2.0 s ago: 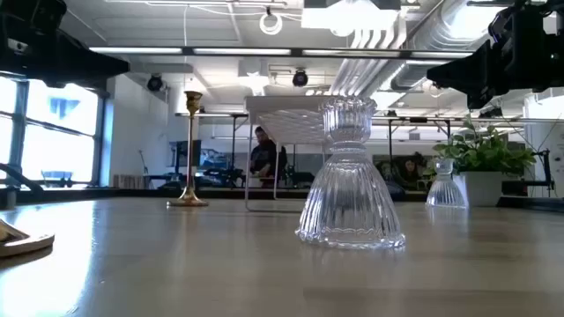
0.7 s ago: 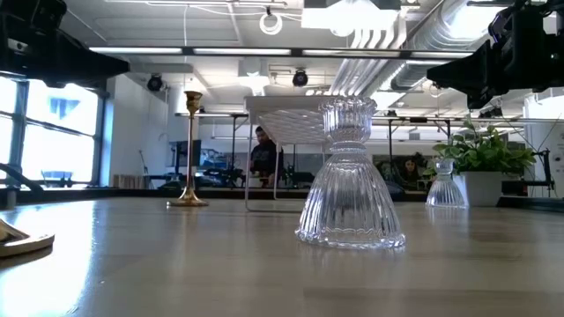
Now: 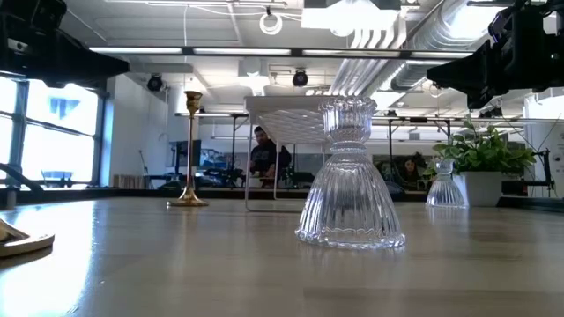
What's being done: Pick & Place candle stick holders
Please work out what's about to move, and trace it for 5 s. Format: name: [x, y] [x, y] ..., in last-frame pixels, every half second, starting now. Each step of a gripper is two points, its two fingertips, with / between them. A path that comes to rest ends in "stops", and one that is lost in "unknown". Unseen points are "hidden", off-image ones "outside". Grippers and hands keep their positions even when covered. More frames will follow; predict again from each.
robot's left gripper: [127, 65]/[127, 65] [127, 65]/[127, 65] [128, 64]/[128, 64] [125, 62]/[125, 62] [128, 64]/[128, 64] [136, 74]/[133, 67] [138, 82]/[137, 69] [139, 81]/[137, 70] [140, 77]/[134, 67] [135, 70]/[140, 56] [125, 61]/[137, 44]
robot's right gripper: [426, 75]/[426, 75] [426, 75]/[426, 75] [426, 75]/[426, 75] [425, 76]/[425, 76] [425, 73]/[425, 73] [425, 80]/[424, 82] [425, 81]/[424, 92] stops

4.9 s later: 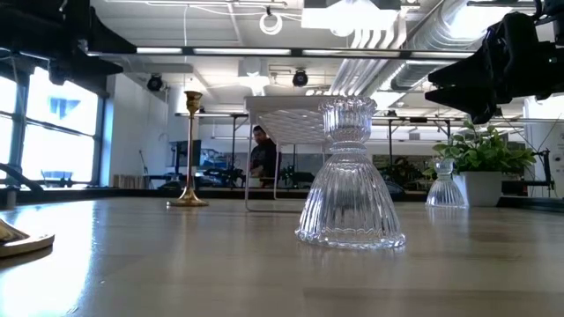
robot's left gripper: [126, 64]/[138, 45] [128, 18]/outside outside outside [130, 71]/[142, 67] [151, 105]/[156, 97] [164, 126]/[169, 120] [164, 126]/[170, 122] [185, 121]/[190, 116] [201, 120]/[206, 118] [202, 121]/[203, 121]
robot's right gripper: [427, 80]/[424, 96] [427, 80]/[424, 96] [424, 77]/[425, 92] [425, 69]/[424, 83] stops

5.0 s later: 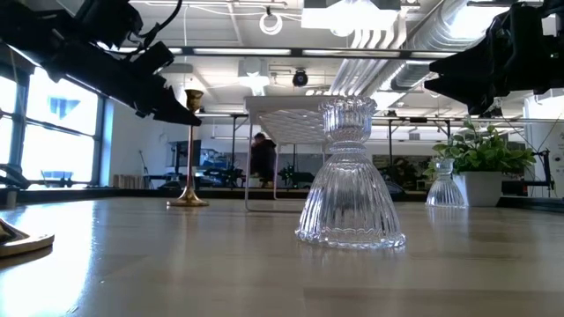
tall brass candlestick holder: [190, 149] [193, 146] [208, 108] [227, 61] [225, 32] [241, 18] [270, 9] [275, 8] [277, 7] [282, 8] [288, 11]
white perforated metal shelf: [298, 151] [298, 151] [307, 151] [318, 151] stops
robot's left gripper: [202, 121]/[203, 121] [203, 120]/[203, 120] [212, 98]/[213, 98] [234, 16]/[234, 14] outside outside outside outside outside outside outside
robot's right gripper: [428, 69]/[423, 84] [429, 71]/[424, 87] [440, 56]/[427, 75] [446, 25]/[428, 45] [416, 33]/[402, 47] outside/[352, 0] outside outside outside outside outside

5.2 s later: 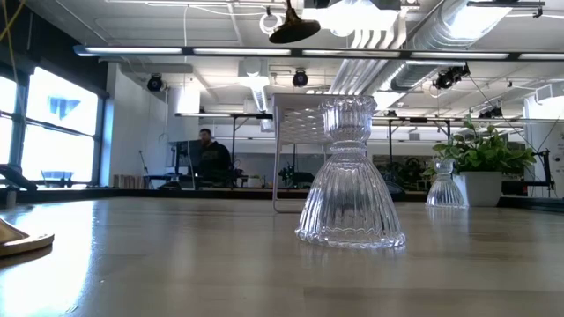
tall brass candlestick holder: [290, 11] [290, 13] [293, 16] [347, 8] [351, 11] [342, 16] [330, 38] [318, 64] [309, 86] [309, 92] [309, 98]
robot's right gripper: outside outside outside outside outside outside [307, 45]/[307, 46] [298, 80]/[298, 80] [302, 94]/[302, 94] [302, 103]/[302, 103] [304, 106]/[304, 106]

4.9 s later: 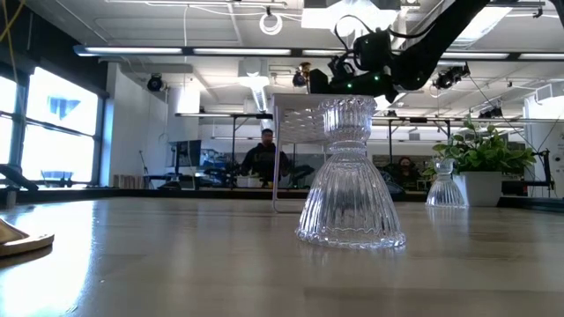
robot's left gripper: outside outside outside outside outside outside [241, 2]/outside [240, 4]/outside outside outside outside
robot's right gripper: [303, 105]/[304, 105] [304, 108]/[304, 108] [302, 108]/[302, 108] [301, 104]/[301, 104] [301, 105]/[301, 106] [297, 105]/[299, 107] [296, 110]/[304, 113] [304, 96]/[313, 99] [337, 73]/[343, 76] [370, 7]/[358, 24] outside

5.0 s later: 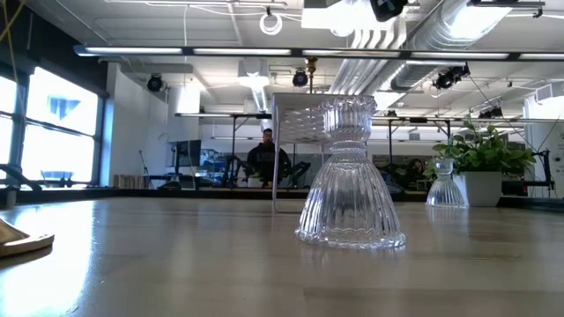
robot's left gripper: outside [35, 16]/outside outside outside outside outside outside outside outside outside outside

